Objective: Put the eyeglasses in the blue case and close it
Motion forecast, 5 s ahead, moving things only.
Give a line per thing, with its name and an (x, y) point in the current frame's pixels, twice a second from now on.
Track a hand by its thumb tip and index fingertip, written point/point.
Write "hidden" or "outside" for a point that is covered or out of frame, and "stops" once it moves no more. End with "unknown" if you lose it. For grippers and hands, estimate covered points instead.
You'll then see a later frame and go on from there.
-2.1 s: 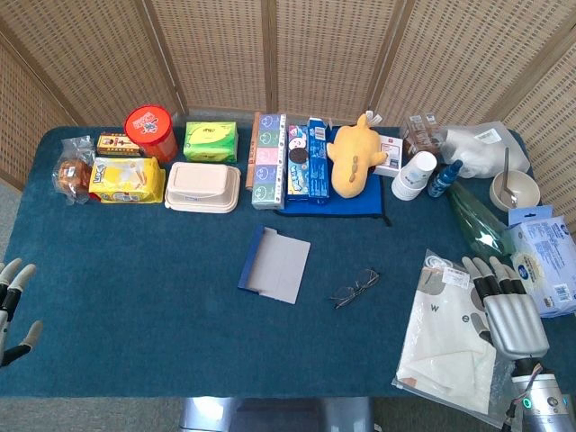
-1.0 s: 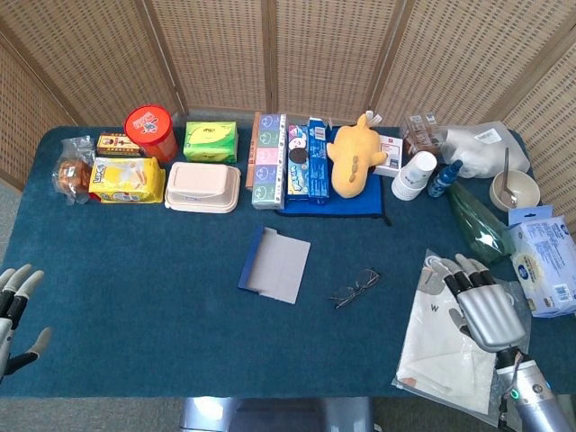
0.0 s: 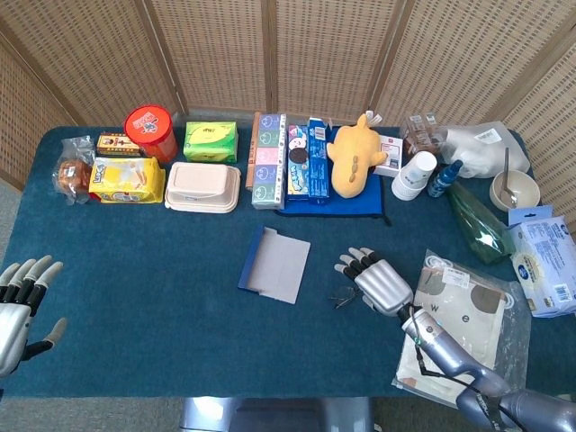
thin-framed eyeglasses: (356, 288) (356, 288) (349, 283) (347, 280) (349, 281) (346, 284) (332, 283) (307, 276) (283, 271) (276, 267) (276, 265)
left robot hand: (64, 320)/(60, 264) (57, 320)/(52, 264) (49, 321)/(44, 266) (48, 322)/(41, 266) (48, 323)/(41, 266) (48, 323)/(41, 266) (50, 320)/(44, 265) (51, 318)/(46, 263) (43, 320)/(35, 265) stops
right robot hand: (364, 298)/(337, 266) (358, 295)/(331, 265) (352, 290)/(328, 266) (347, 282)/(331, 263) (349, 284)/(336, 267) (346, 286)/(334, 270) (334, 284)/(321, 269) (309, 277)/(296, 262) (281, 270)/(269, 257) (273, 265)/(260, 252) (272, 262)/(253, 244)

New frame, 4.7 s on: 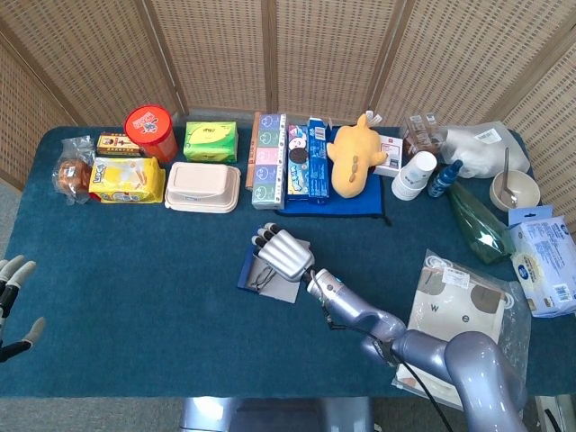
thin-framed eyeglasses: (273, 267) (279, 263) (283, 266) (286, 267) (286, 267) (286, 267) (286, 267) (286, 267) (291, 269) (309, 277) (327, 288)
blue folding glasses case: (274, 265) (272, 262) (272, 262) (272, 262) (272, 262) (272, 262) (272, 262) (272, 262) (279, 263) (300, 268) (323, 277)
left robot hand: (42, 319)/(34, 264) (43, 319)/(35, 264) (43, 320)/(35, 264) (44, 320)/(36, 264) (45, 321)/(37, 265) (44, 322)/(36, 266) (43, 324)/(35, 268) (41, 324)/(33, 268) (45, 321)/(37, 265) (53, 319)/(47, 263) (62, 318)/(58, 264)
right robot hand: (268, 266)/(255, 253) (275, 259)/(252, 239) (276, 261)/(248, 236) (281, 261)/(246, 229) (285, 267)/(246, 228) (270, 289)/(239, 249) (251, 302)/(226, 262) (246, 299)/(224, 262) (248, 293)/(239, 255) (266, 285)/(266, 246) (293, 284)/(297, 245)

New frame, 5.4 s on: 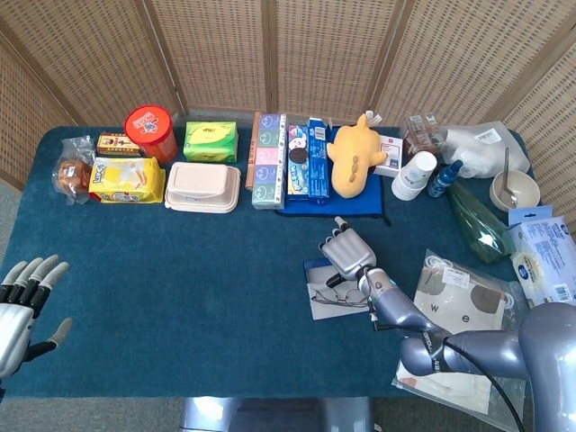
thin-framed eyeglasses: (340, 298) (340, 298) (340, 298) (340, 298) (338, 295) (336, 289) (335, 280) (334, 274) stops
left robot hand: (69, 320)/(67, 265) (70, 320)/(68, 266) (67, 321)/(64, 267) (64, 324)/(60, 268) (61, 326)/(57, 270) (58, 327)/(52, 271) (55, 326)/(49, 270) (55, 325)/(49, 269) (57, 324)/(50, 269) (58, 325)/(52, 269) (63, 325)/(58, 270)
right robot hand: (318, 288)/(321, 247) (316, 285)/(301, 223) (335, 304)/(317, 241) (342, 310)/(325, 250) (342, 306)/(325, 248) (341, 299)/(325, 241) (340, 289)/(322, 232) (338, 281)/(320, 224) (337, 278)/(319, 221) (332, 282)/(317, 227) (323, 284)/(318, 232)

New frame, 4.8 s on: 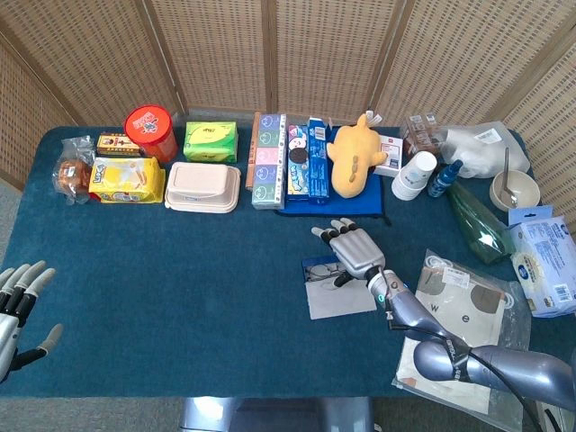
thin-framed eyeglasses: (332, 272) (332, 272) (333, 281) (332, 310) (330, 337) (331, 349) (332, 356) stops
blue folding glasses case: (338, 285) (338, 285) (339, 296) (338, 325) (337, 353) (339, 365) (340, 373) stops
left robot hand: (59, 326)/(54, 270) (69, 324)/(64, 269) (74, 321)/(70, 266) (73, 325)/(70, 270) (68, 330)/(64, 274) (66, 332)/(62, 278) (66, 334)/(60, 279) (66, 332)/(60, 277) (56, 329)/(47, 274) (46, 324)/(36, 270) (40, 322)/(29, 269)
right robot hand: (325, 286)/(314, 230) (321, 280)/(323, 235) (325, 299)/(335, 262) (328, 328)/(336, 290) (327, 355)/(330, 316) (329, 367)/(331, 328) (331, 374)/(329, 331) (336, 371)/(319, 309) (362, 377)/(343, 314) (385, 391)/(367, 332) (396, 403)/(377, 347)

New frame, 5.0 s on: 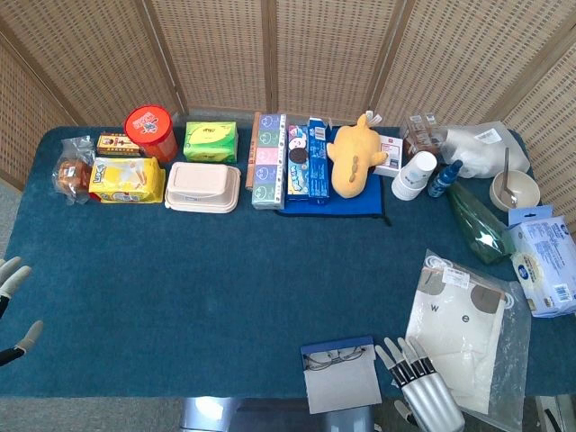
thin-framed eyeglasses: (334, 359) (334, 359) (334, 359) (334, 359) (329, 355) (328, 354) (328, 354) (325, 350) (319, 347) hidden hidden
blue folding glasses case: (340, 375) (340, 375) (340, 375) (340, 375) (336, 371) (334, 368) (333, 362) (330, 360) (323, 350) (319, 345) (316, 340)
left robot hand: (40, 322)/(29, 269) (31, 326)/(17, 272) (23, 330)/(7, 277) (8, 335)/(0, 282) (3, 335)/(0, 283) (1, 335)/(0, 283) (6, 330)/(0, 279) stops
right robot hand: (396, 403)/(377, 347) (394, 411)/(376, 356) (392, 413)/(372, 361) (373, 411)/(360, 355) (365, 409)/(340, 357) (358, 403)/(330, 347) (348, 390)/(335, 341) (347, 388)/(333, 340) (337, 373)/(323, 329) (326, 358)/(310, 328) (318, 347)/(302, 325)

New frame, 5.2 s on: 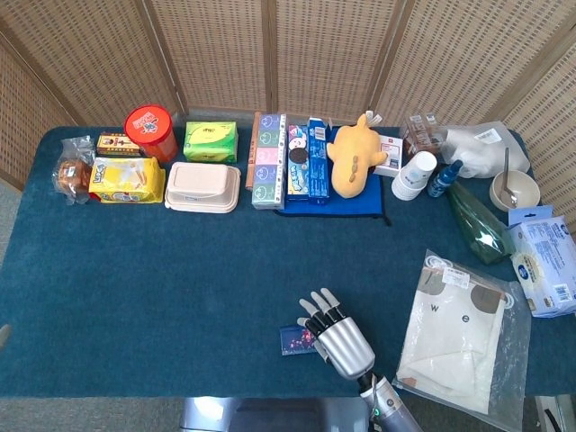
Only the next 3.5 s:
blue folding glasses case: (315, 337) (315, 337) (315, 337) (313, 327) (315, 306) (329, 279) stops
left robot hand: (8, 327)/(0, 274) (13, 325)/(0, 273) (13, 325)/(0, 273) (14, 325)/(0, 273) (18, 324)/(2, 271) (24, 320)/(8, 268) (24, 319)/(9, 266) (21, 327)/(9, 273)
right robot hand: (316, 343)/(300, 320) (317, 352)/(290, 313) (323, 356)/(292, 313) (319, 344)/(291, 307) (318, 322)/(297, 293) (329, 292)/(310, 265) (335, 285)/(315, 240) (398, 291)/(386, 238)

